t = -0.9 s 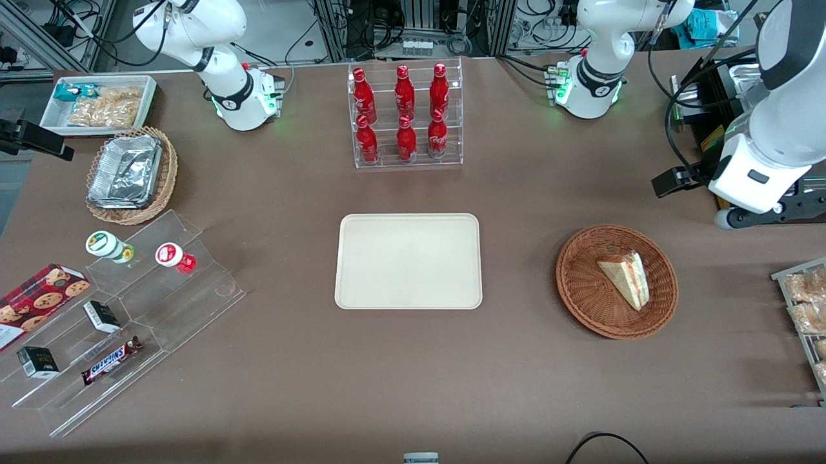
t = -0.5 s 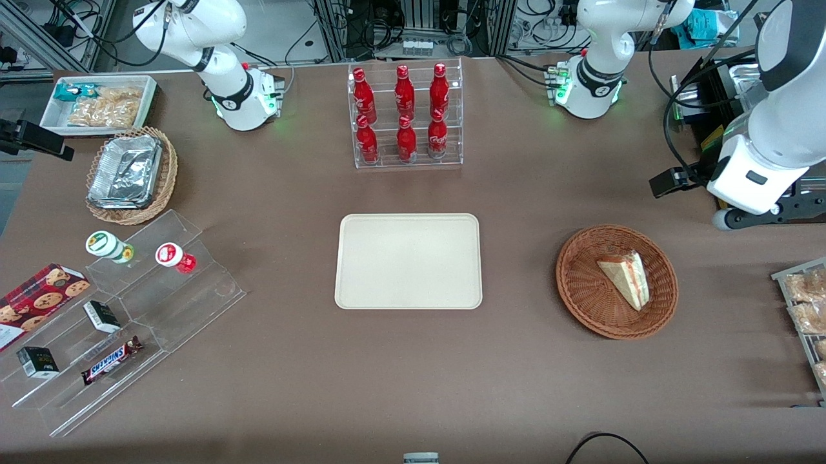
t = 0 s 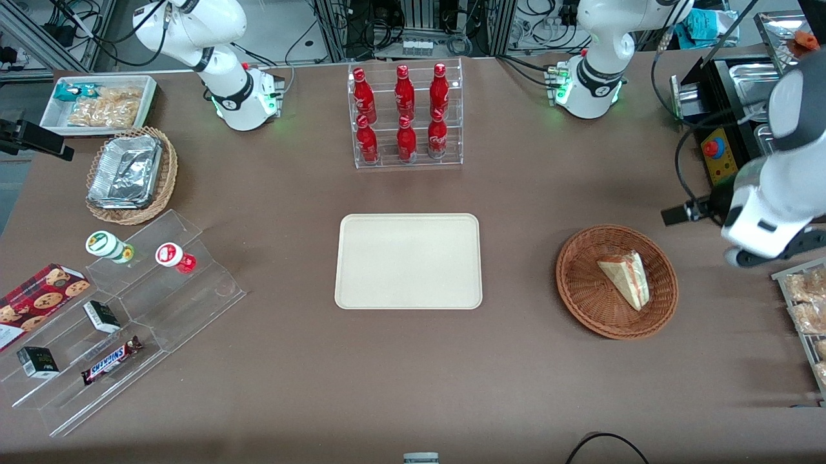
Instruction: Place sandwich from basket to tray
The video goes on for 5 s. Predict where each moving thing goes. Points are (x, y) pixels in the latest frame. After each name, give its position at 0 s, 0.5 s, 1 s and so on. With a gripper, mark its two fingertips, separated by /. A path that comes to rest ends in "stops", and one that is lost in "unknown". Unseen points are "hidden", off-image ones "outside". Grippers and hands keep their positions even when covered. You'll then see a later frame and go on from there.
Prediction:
wrapped triangular sandwich: (627, 278) (627, 278) (627, 278) (627, 278) (627, 279) (624, 282) (554, 277) (481, 269) (440, 264) (429, 262) (419, 261)
gripper: (667, 216)/(714, 202) (630, 271)/(666, 254) (619, 275)/(649, 257) (622, 282)/(647, 261) (618, 280)/(633, 265) (623, 279)/(629, 274) (560, 275)/(566, 272) (475, 256)/(483, 255) (425, 253)/(433, 252) (416, 253)/(429, 251) (405, 254)/(437, 249)

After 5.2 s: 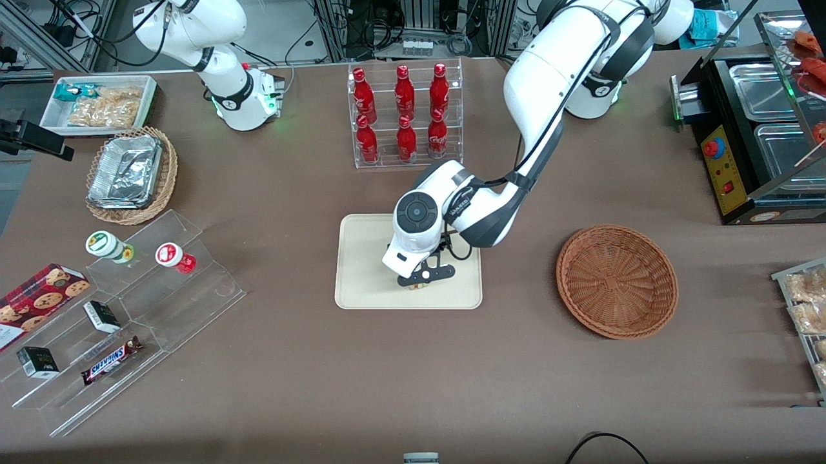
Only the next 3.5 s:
gripper: (404, 257)/(438, 250) (427, 270)/(464, 259) (543, 254)/(588, 248) (625, 223)/(675, 217) (622, 196)/(673, 191) (664, 180)/(715, 170) stops

